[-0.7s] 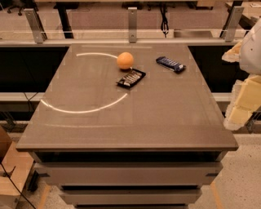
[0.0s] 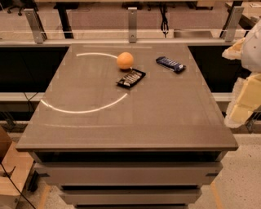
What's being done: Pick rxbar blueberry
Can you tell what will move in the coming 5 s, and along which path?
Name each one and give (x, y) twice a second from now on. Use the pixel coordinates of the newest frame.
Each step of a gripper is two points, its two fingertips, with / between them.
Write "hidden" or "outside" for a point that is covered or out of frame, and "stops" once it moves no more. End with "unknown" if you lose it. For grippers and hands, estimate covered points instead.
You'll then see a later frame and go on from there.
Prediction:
robot gripper: (230, 124)/(223, 55) (220, 105)/(218, 43) (210, 87)/(213, 31) (206, 85)/(211, 31) (196, 81)/(206, 32) (185, 77)/(200, 35) (174, 72)/(194, 37) (170, 70)/(191, 41) (170, 70)/(192, 44) (167, 72)/(191, 48) (165, 72)/(190, 51)

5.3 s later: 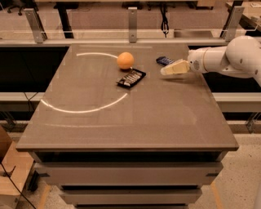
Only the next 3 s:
blue snack bar: (171, 64) (171, 64) (171, 64) (171, 64) (170, 64) (171, 53) (172, 42)
robot gripper: (163, 72)/(189, 52) (160, 73)/(185, 56) (159, 72)/(182, 57) (161, 69)/(177, 58) (166, 65)/(172, 59) (167, 54)/(174, 47) (168, 43)/(175, 36)

